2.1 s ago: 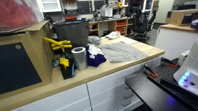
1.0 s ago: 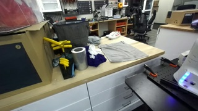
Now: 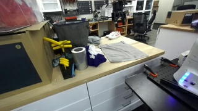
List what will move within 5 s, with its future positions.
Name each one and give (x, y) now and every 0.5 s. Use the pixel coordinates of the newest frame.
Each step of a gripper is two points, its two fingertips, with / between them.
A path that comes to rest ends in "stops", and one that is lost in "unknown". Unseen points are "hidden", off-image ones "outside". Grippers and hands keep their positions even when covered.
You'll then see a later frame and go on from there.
gripper: (123, 25)/(117, 27) (113, 29)/(108, 32) (108, 36)/(104, 39) (107, 40)/(103, 43) (107, 38)/(103, 42) (102, 41)/(98, 45) (107, 48)/(103, 53) (114, 52)/(112, 58) (115, 53)/(114, 59) (115, 57)/(114, 63) (115, 60)/(114, 63)

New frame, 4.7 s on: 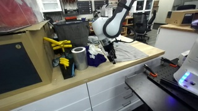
grey towel: (122, 52) (122, 52) (122, 51) (122, 51) (122, 50) (122, 50) (122, 49) (122, 48) (122, 48) stops
gripper: (115, 58)/(114, 64) (114, 61)/(113, 62) (113, 60)/(112, 60) (115, 53)/(115, 54) (117, 46)/(116, 46) (117, 42)/(117, 42) (118, 38)/(118, 39) (120, 37)/(120, 37) (122, 36)/(122, 36) (124, 33)/(124, 34) (125, 33)/(125, 33)

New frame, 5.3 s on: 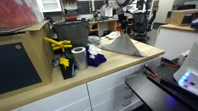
gripper: (125, 33)/(125, 33) (125, 33)/(125, 34) (124, 33)/(124, 33) (122, 33)/(122, 33) (121, 34)/(121, 34) (124, 37)/(124, 37) (127, 38)/(127, 38) (128, 38)/(127, 38) (129, 37)/(126, 39) (126, 31)/(120, 34) (120, 32)/(114, 34)

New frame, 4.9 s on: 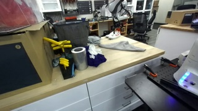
gripper: (121, 32)/(115, 34) (117, 33)/(110, 35) (116, 35)/(109, 36) (118, 37)/(111, 39) (114, 42)/(109, 43) (111, 43)/(110, 43) (112, 47)/(112, 47) (113, 48)/(113, 48) (110, 50)/(110, 50) (111, 53)/(111, 53) (120, 53)/(120, 53)

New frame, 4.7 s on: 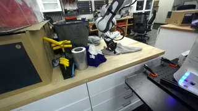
grey towel: (119, 49) (120, 50) (120, 49) (119, 49) (119, 49) (120, 50) (126, 50) (131, 50) stops
gripper: (115, 54)/(115, 54) (123, 53)/(123, 53) (124, 48)/(124, 49) (127, 45)/(127, 45) (127, 48)/(127, 48) (127, 50)/(127, 50) (135, 50)/(135, 50) (144, 51)/(142, 51) (141, 47)/(134, 48) (128, 40)/(121, 41) (116, 44)/(113, 44)

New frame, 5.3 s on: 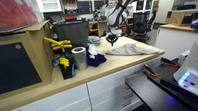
grey towel: (131, 50) (131, 50) (131, 50) (130, 50) (129, 50) (127, 50) stops
gripper: (112, 46)/(112, 46) (113, 48)/(113, 48) (115, 52)/(115, 52) (114, 51)/(114, 51) (110, 50)/(110, 50) (107, 50)/(107, 50) (106, 44)/(103, 45) (110, 43)/(103, 44) (108, 46)/(100, 47) (108, 47)/(100, 48) (106, 49)/(98, 50)

